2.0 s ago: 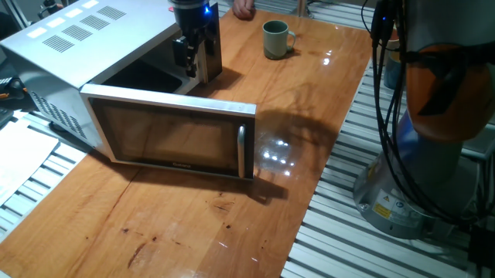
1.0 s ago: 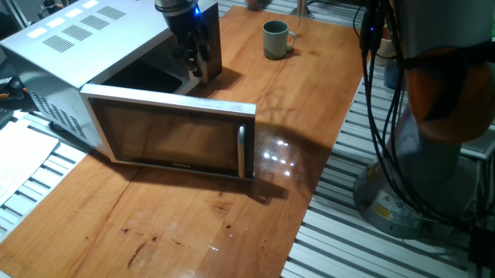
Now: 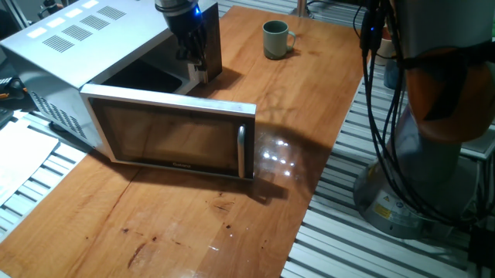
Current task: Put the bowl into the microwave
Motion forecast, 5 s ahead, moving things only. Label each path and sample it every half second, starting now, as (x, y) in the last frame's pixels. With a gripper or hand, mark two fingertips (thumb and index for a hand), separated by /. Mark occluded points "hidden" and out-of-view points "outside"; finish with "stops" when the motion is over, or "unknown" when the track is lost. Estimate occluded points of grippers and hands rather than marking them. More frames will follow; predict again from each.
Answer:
black robot gripper: (201, 70)/(204, 67) (201, 70)/(204, 67) (202, 69)/(205, 66) (202, 69)/(205, 66) (201, 69)/(204, 66) (199, 68)/(203, 65) (197, 52)/(201, 50) (196, 29)/(200, 27) (193, 7)/(197, 5) (191, 8)/(196, 7) (191, 10)/(195, 9)
human hand on the right: outside outside outside outside (368, 10)/(371, 16) (368, 10)/(371, 16) outside outside outside (233, 77)/(248, 84) (236, 79)/(249, 86)

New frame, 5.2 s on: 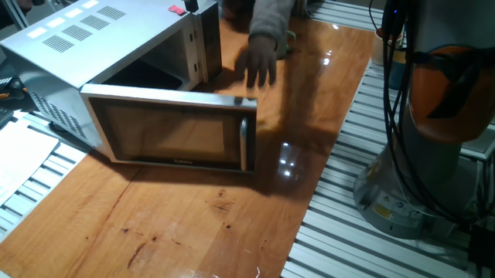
microwave door with dark window: (175, 129) (169, 110) (159, 92) (152, 85) stops
black robot gripper: (190, 12)/(195, 10) (190, 12)/(195, 10) (190, 12)/(195, 10) (190, 12)/(194, 10) (191, 12)/(196, 10) (192, 12)/(197, 11) (193, 13)/(198, 12) (196, 16)/(200, 14) (200, 20)/(203, 19) (199, 23)/(206, 19) (199, 26)/(209, 19)
human hand on the right: (238, 80)/(250, 88) (223, 55)/(234, 69) (202, 32)/(208, 44) (191, 24)/(193, 35) (194, 21)/(192, 38) (193, 24)/(190, 36) (193, 18)/(186, 28) (199, 16)/(195, 26) (210, 12)/(212, 20) (258, 12)/(260, 19) (305, 11)/(309, 19)

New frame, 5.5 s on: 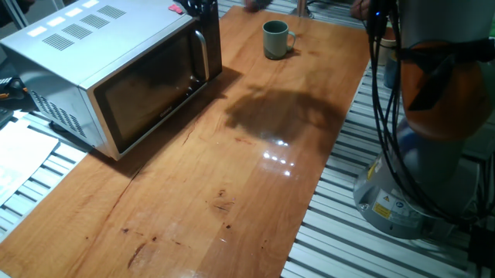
black robot gripper: (198, 29)/(211, 19) (195, 35)/(212, 21) (192, 41)/(213, 23) (192, 47)/(212, 28) (192, 51)/(211, 33) (191, 54)/(211, 36) (193, 53)/(209, 37) (196, 50)/(207, 38) (197, 50)/(205, 41) (200, 50)/(204, 46) (201, 53)/(206, 48)

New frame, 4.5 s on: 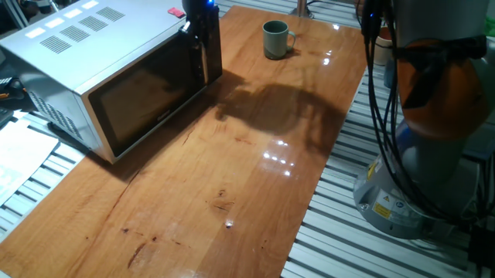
black robot gripper: (200, 50)/(204, 46) (201, 53)/(206, 48) (202, 54)/(207, 49) (200, 57)/(209, 48) (196, 51)/(212, 37) (193, 42)/(214, 25) (194, 40)/(214, 23) (194, 39)/(214, 22) (194, 42)/(214, 24) (193, 44)/(214, 26) (194, 47)/(214, 29)

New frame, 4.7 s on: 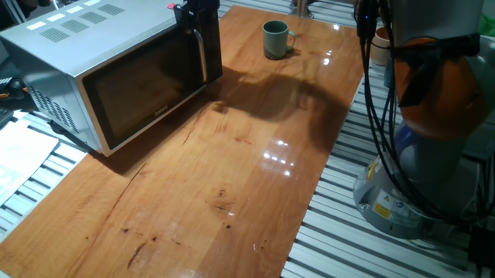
black robot gripper: (193, 45)/(213, 27) (195, 49)/(214, 30) (195, 51)/(214, 32) (195, 53)/(214, 35) (196, 55)/(213, 38) (197, 54)/(210, 40) (198, 53)/(207, 43) (199, 51)/(204, 46) (201, 51)/(205, 46) stops

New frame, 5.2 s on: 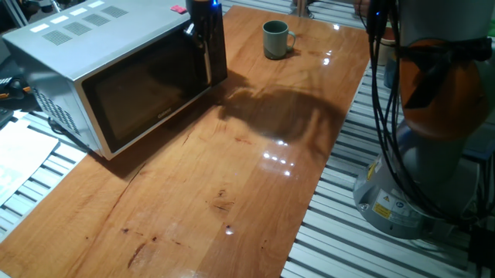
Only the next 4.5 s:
silver microwave: (114, 66) (116, 69) (116, 70) (116, 72) (116, 75) (116, 79) (116, 79) (115, 79) stops
microwave door with dark window: (148, 86) (151, 91) (152, 93) (152, 94) (152, 99) (152, 106) (152, 107) (151, 108) (149, 110) (146, 111)
black robot gripper: (203, 53)/(208, 49) (206, 56)/(210, 52) (206, 56)/(210, 52) (206, 55)/(210, 50) (206, 56)/(210, 51) (207, 57)/(211, 53) (207, 59)/(212, 54) (209, 62)/(214, 57) stops

